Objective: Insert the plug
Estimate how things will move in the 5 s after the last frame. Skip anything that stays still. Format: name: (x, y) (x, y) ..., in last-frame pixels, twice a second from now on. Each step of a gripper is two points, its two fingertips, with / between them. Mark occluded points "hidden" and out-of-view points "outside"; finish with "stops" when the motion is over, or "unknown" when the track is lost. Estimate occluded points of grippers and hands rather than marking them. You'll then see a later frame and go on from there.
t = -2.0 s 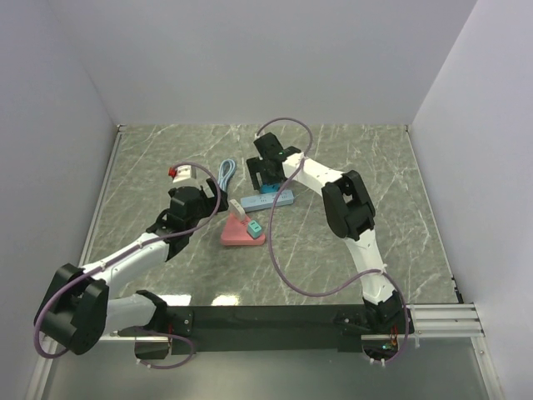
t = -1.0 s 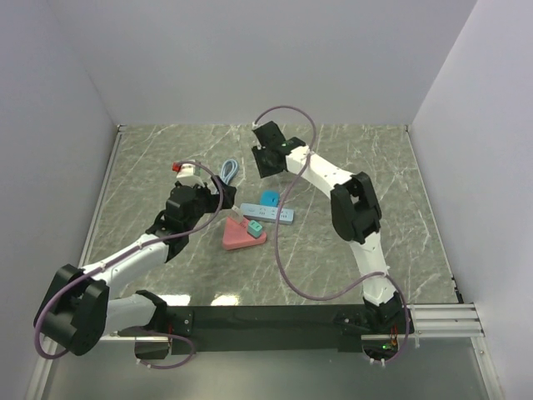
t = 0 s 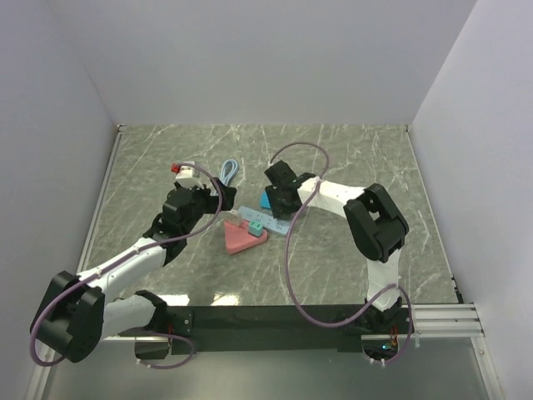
blue square plug adapter: (268, 201) hidden hidden (269, 201) (269, 202) (268, 207) (266, 209) (265, 197) (256, 175) (253, 178) (253, 178)
light blue power strip: (264, 221) (250, 235) stops
pink triangular socket block with plugs: (242, 237) (229, 248) stops
robot's left gripper: (210, 190)/(235, 189) (208, 192)/(233, 191) (206, 193)/(230, 192) (204, 196)/(229, 193) (205, 196)/(229, 194) (205, 197)/(230, 195) (204, 196)/(228, 194) (223, 196)/(247, 202) (231, 192)/(255, 197) (239, 184)/(260, 187) (248, 185)/(256, 185)
robot's right gripper: (277, 216)/(290, 212) (264, 232)/(277, 226) (261, 195)/(276, 182) (259, 196)/(271, 183) (260, 206)/(271, 193) (259, 213)/(270, 200) (258, 215)/(271, 205) (253, 188)/(270, 182) (245, 175)/(263, 172) (241, 179)/(258, 177) (239, 180)/(256, 177)

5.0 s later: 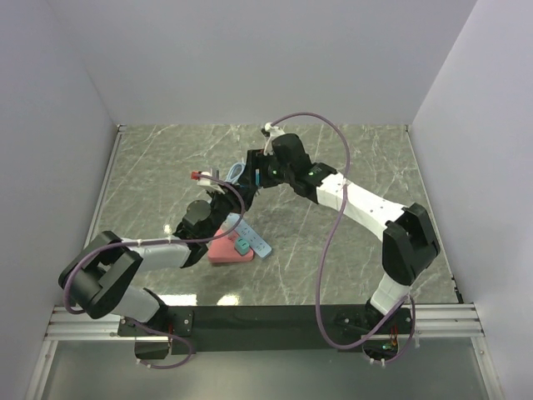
blue square plug adapter: (253, 178) (255, 180) (259, 190) (265, 209) (264, 213) (268, 202) (275, 192) (263, 219) (262, 232) (262, 238) (260, 240)
robot's left gripper: (248, 185)/(256, 185) (251, 185)/(253, 185) (258, 195)/(260, 197) (263, 212)/(264, 215) (262, 217)/(263, 219) (252, 199)/(264, 215) (215, 194)/(238, 198) (208, 208)/(232, 208) (208, 212)/(232, 211) stops
robot's right gripper: (239, 180)/(256, 177) (241, 178)/(258, 175) (265, 166)/(283, 153) (266, 208)/(270, 193) (268, 213)/(268, 208) (273, 196)/(275, 193) (276, 196)/(280, 194) (265, 224)/(268, 222) (264, 236)/(268, 234) (263, 239)/(267, 237) (260, 240)/(264, 238)

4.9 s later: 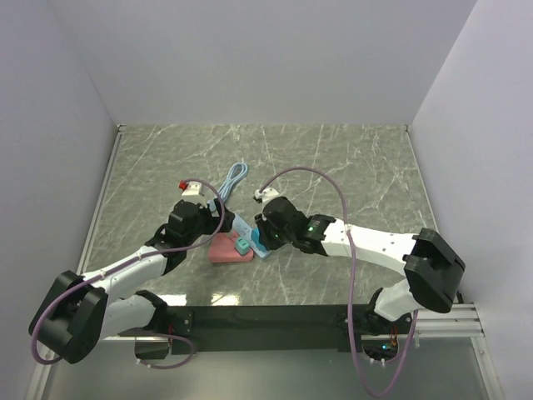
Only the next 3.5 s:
robot's left gripper: (210, 215)/(233, 214) (210, 215)/(233, 215) (210, 215)/(233, 215) (208, 213)/(232, 213) (204, 211)/(229, 209) (196, 207)/(222, 205) (180, 184)/(207, 177) (164, 176)/(189, 165)
robot's right gripper: (260, 240)/(264, 238) (259, 242)/(263, 240) (260, 248)/(263, 245) (259, 248)/(262, 245) (259, 246)/(263, 244) (253, 241)/(268, 232) (284, 200)/(309, 195) (340, 174)/(365, 179)

